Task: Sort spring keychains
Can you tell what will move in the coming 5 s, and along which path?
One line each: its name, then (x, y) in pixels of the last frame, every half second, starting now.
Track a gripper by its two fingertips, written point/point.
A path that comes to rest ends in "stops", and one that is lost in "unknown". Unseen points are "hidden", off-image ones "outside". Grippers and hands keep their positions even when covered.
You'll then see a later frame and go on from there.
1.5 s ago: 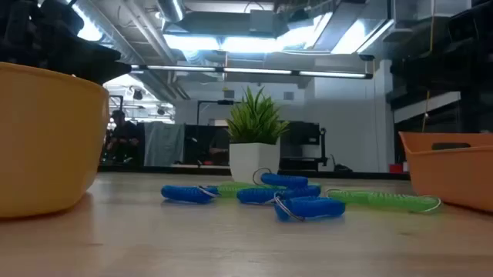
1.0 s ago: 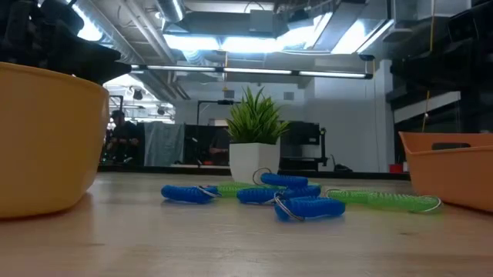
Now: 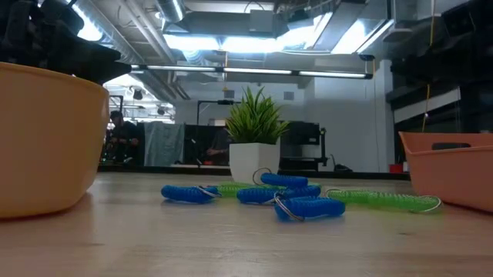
green spring keychain: (302, 187) (302, 187) (302, 187) (302, 187) (302, 187) (302, 187) (302, 187) (303, 187) (304, 187) (309, 161) (315, 134)
robot's right gripper: (405, 68)/(393, 70) (377, 30)/(366, 35) (334, 24)/(324, 30) (316, 76)/(306, 79) (309, 132)/(301, 131) (297, 174)/(291, 171) (298, 182)/(295, 179) (303, 184)/(300, 183) (301, 183)/(301, 183) (301, 174)/(301, 174) (302, 149)/(302, 149)

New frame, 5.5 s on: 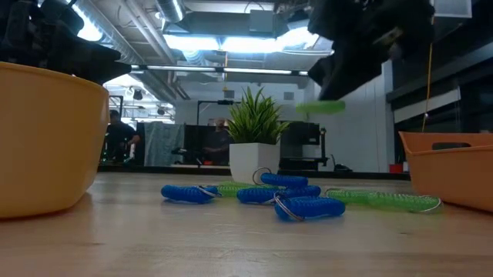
green spring keychain: (320, 108) (370, 111) (420, 113) (446, 118) (451, 124) (462, 129) hidden hidden hidden hidden hidden
robot's right gripper: (320, 105)/(320, 105) (360, 99)/(360, 99) (420, 105)/(420, 105) (438, 112)/(438, 112) (447, 118)/(447, 118) (459, 126)/(459, 126) (450, 127)/(450, 127) (448, 132)/(442, 134) (433, 125)/(427, 127) (403, 112)/(396, 114) (351, 141)/(335, 137)

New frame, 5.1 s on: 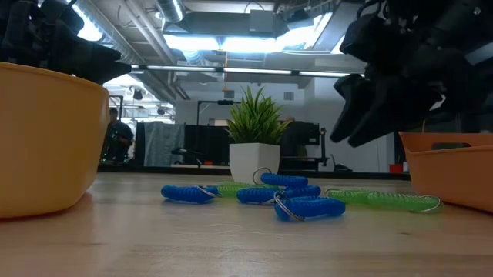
green spring keychain: (354, 197) (354, 197) (354, 197) (354, 197) (348, 192) (338, 184) (340, 182) (346, 182) (354, 176) (372, 146) (395, 82)
robot's right gripper: (348, 145)/(331, 139) (326, 145)/(306, 137) (336, 172)/(306, 161) (365, 177)/(332, 172) (365, 186)/(336, 182) (345, 193)/(322, 194) (350, 201)/(326, 199) (340, 201)/(336, 201) (341, 201)/(337, 200) (359, 170)/(355, 171) (387, 85)/(381, 87)

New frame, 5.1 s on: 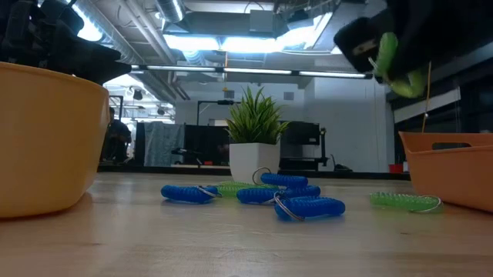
green spring keychain: (400, 67) (404, 34) (434, 41) (463, 48) (480, 66) (489, 86) hidden hidden hidden hidden hidden
robot's right gripper: (384, 76)/(379, 77) (391, 40)/(386, 42) (419, 53)/(415, 55) (448, 56)/(444, 58) (474, 70)/(471, 72) (485, 97)/(482, 98) outside/(491, 130) (491, 154)/(484, 155) (490, 144)/(474, 148) (447, 106)/(433, 112) (442, 93)/(427, 99)

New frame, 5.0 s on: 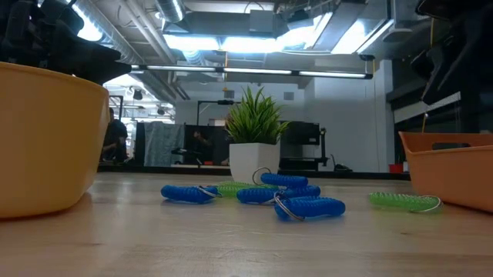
green spring keychain: (238, 191) (238, 191) (238, 191) (238, 191) (238, 191) (238, 191) (239, 191) (238, 190) (242, 189) (253, 171) (265, 126)
green spring keychain: (245, 187) (245, 187) (245, 187) (245, 187) (246, 187) (251, 188) (256, 188) (260, 189) (267, 189) (275, 189) (279, 189)
blue spring keychain: (283, 180) (283, 180) (283, 180) (283, 180) (283, 180) (284, 180) (286, 180) (288, 180) (292, 180) (297, 180) (298, 180)
blue spring keychain: (263, 195) (263, 195) (263, 195) (263, 195) (264, 196) (264, 196) (264, 196) (264, 196) (266, 197) (271, 197) (276, 197)
blue spring keychain: (297, 192) (297, 192) (297, 192) (297, 192) (298, 192) (299, 192) (300, 192) (302, 192) (306, 192) (311, 192) (313, 192)
robot's right gripper: (442, 93)/(427, 99) (391, 81)/(376, 88) (340, 101)/(326, 102) (293, 117)/(282, 115) (250, 134)/(240, 133) (225, 170)/(219, 168) (226, 190)/(221, 188) (229, 200)/(226, 199) (232, 200)/(231, 199) (253, 172)/(252, 172) (268, 128)/(268, 128)

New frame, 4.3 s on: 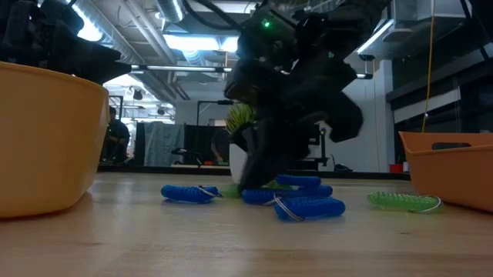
green spring keychain: (248, 189) (260, 144) (272, 100) (292, 83) (336, 80) (373, 85) (401, 95) (426, 103) (444, 111) (466, 134) hidden
green spring keychain: (273, 189) (278, 189) (282, 189) stops
blue spring keychain: (270, 197) (274, 197) (279, 198) stops
robot's right gripper: (244, 195)/(243, 195) (261, 143)/(261, 143) (272, 97)/(271, 97) (291, 77)/(290, 77) (332, 71)/(331, 70) (372, 86)/(371, 86) (390, 89)/(389, 89) (422, 103)/(421, 103) (435, 110)/(434, 110) (461, 133)/(460, 133) (489, 151)/(488, 151)

